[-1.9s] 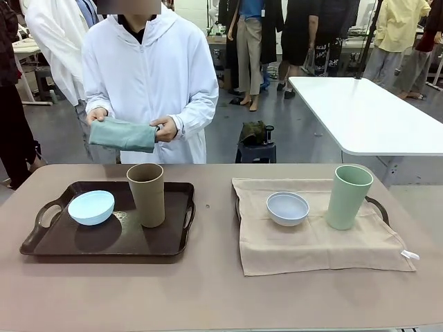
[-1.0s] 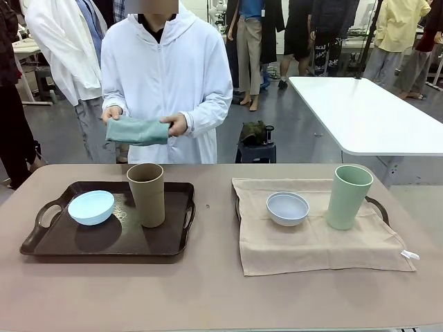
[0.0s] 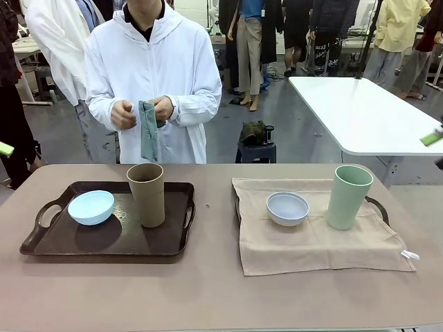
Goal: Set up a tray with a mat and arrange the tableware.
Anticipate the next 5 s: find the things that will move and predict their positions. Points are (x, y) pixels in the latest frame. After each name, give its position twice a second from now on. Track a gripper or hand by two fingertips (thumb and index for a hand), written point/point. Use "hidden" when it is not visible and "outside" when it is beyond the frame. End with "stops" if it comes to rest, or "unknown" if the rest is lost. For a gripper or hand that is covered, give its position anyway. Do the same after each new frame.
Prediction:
hand on the left: (131, 106)/(136, 119) (134, 102)/(138, 114) (138, 95)/(143, 102) (140, 98)/(144, 109) (140, 101)/(144, 113) (129, 101)/(133, 110) (109, 103)/(110, 111) (97, 98)/(98, 108) (103, 91)/(104, 101) (117, 84)/(117, 92) (131, 76)/(129, 83)
hand on the right: (148, 102)/(152, 108) (147, 102)/(149, 108) (156, 91)/(158, 104) (150, 98)/(155, 106) (147, 103)/(154, 108) (160, 102)/(164, 107) (188, 104)/(188, 110) (200, 103)/(198, 109) (188, 97)/(185, 102) (165, 89)/(161, 93) (142, 80)/(138, 85)
robot's left gripper: (9, 156)/outside (21, 130)/outside (33, 126)/outside (33, 131)/outside (42, 137)/(4, 152) (50, 154)/(12, 159) (55, 169)/(21, 170) (59, 170)/(26, 171) (74, 174)/(42, 170) (74, 184)/(43, 180) (76, 194)/(46, 191)
robot's right gripper: (440, 170)/(426, 147) (359, 130)/(338, 123) (283, 149)/(265, 155) (275, 154)/(258, 163) (257, 155)/(244, 169) (198, 166)/(193, 183) (179, 180)/(176, 195) (175, 181)/(172, 195) (170, 178)/(168, 196) (161, 189)/(160, 207) (156, 190)/(154, 209)

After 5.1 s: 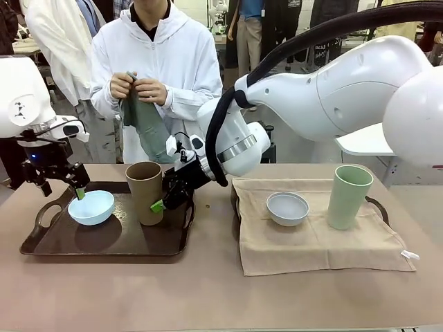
light blue bowl: (91, 207) (91, 207) (91, 207) (91, 207) (94, 203) (75, 179) (45, 143) stops
tall brown cup: (146, 193) (145, 191) (144, 189) (143, 187) (143, 183) (136, 149) (130, 124) stops
green cloth mat: (146, 123) (143, 124) (140, 125) (136, 127) (142, 128) (142, 130) (154, 131) (144, 121) (126, 152) (113, 185) (109, 211)
hand on the left: (134, 75)/(132, 81) (132, 80)/(129, 86) (131, 85)/(127, 91) (129, 91)/(125, 95) (134, 91)/(131, 96) (128, 93)/(129, 98) (96, 81)/(93, 85) (74, 64)/(71, 68) (42, 109)/(39, 116) (13, 175)/(8, 180) (16, 196)/(9, 204)
hand on the right: (137, 79)/(134, 83) (136, 83)/(133, 86) (135, 87)/(132, 89) (134, 91)/(131, 93) (143, 91)/(136, 97) (150, 97)/(145, 102) (211, 93)/(208, 100) (210, 77)/(207, 83) (199, 139)/(193, 147) (190, 186)/(184, 195) (181, 197)/(184, 210)
robot's left gripper: (79, 197)/(49, 194) (86, 209)/(56, 207) (84, 211)/(75, 211) (81, 209)/(79, 209) (77, 203)/(76, 203) (61, 184)/(59, 184) (22, 139)/(20, 139) stops
robot's right gripper: (154, 189)/(153, 208) (147, 189)/(144, 207) (143, 192)/(142, 203) (143, 192)/(141, 203) (142, 194)/(141, 198) (139, 158)/(135, 172) (135, 132)/(128, 145) stops

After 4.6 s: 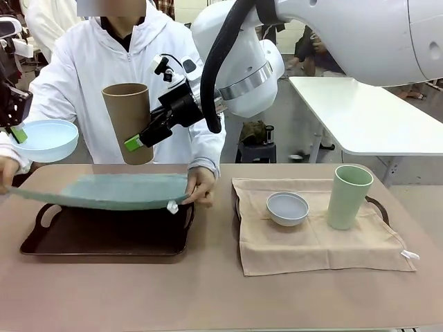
light blue bowl: (44, 140) (44, 140) (44, 140) (44, 140) (44, 140) (50, 155) (65, 184) (75, 205) (84, 213) (90, 214) (88, 216)
tall brown cup: (129, 123) (129, 123) (129, 123) (129, 123) (129, 123) (132, 136) (138, 167) (143, 195) (145, 198) (149, 199) (150, 199)
green cloth mat: (111, 191) (109, 216) (107, 231) stops
hand on the left: (7, 188)/(2, 193) (18, 198)/(11, 207) (46, 187)/(38, 195) (79, 172)/(74, 176) (87, 160)/(89, 167) outside outside outside outside outside outside
hand on the right: (188, 193)/(182, 203) (180, 198)/(185, 212) (187, 188)/(197, 197) (190, 171)/(195, 175) (191, 158)/(193, 165) outside outside outside outside outside outside
robot's left gripper: (22, 141)/(20, 141) (22, 141)/(20, 141) (22, 141)/(20, 141) (22, 141)/(20, 141) (22, 141)/(20, 141) (24, 144)/(22, 144) (45, 190)/(44, 190) (57, 207)/(56, 207) (67, 213)/(65, 213) (74, 214)/(69, 214) (78, 213)/(66, 213)
robot's right gripper: (135, 133)/(128, 146) (135, 133)/(128, 146) (135, 133)/(128, 146) (135, 133)/(128, 146) (135, 133)/(128, 146) (135, 136)/(128, 149) (141, 179)/(137, 194) (144, 203)/(142, 220) (147, 201)/(145, 219) (149, 198)/(147, 219) (152, 198)/(149, 218)

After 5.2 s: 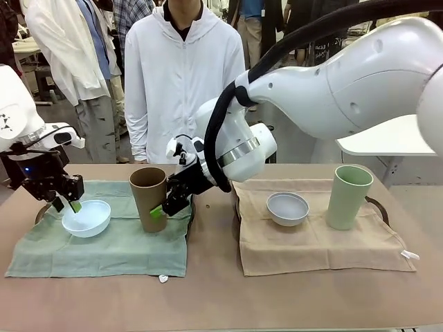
robot's left gripper: (77, 209)/(58, 209) (55, 196)/(29, 193) (44, 162)/(16, 154) (42, 155)/(12, 148) (43, 157)/(13, 150) (43, 156)/(13, 150) (43, 159)/(13, 153) (56, 156)/(31, 160) (58, 150)/(39, 164) (21, 145)/(4, 165) outside
robot's right gripper: (158, 194)/(153, 213) (199, 193)/(186, 205) (222, 158)/(194, 159) (226, 150)/(195, 151) (225, 151)/(195, 152) (225, 151)/(195, 152) (233, 149)/(203, 149) (299, 153)/(274, 143) (381, 160)/(361, 138) (428, 176)/(419, 145) outside

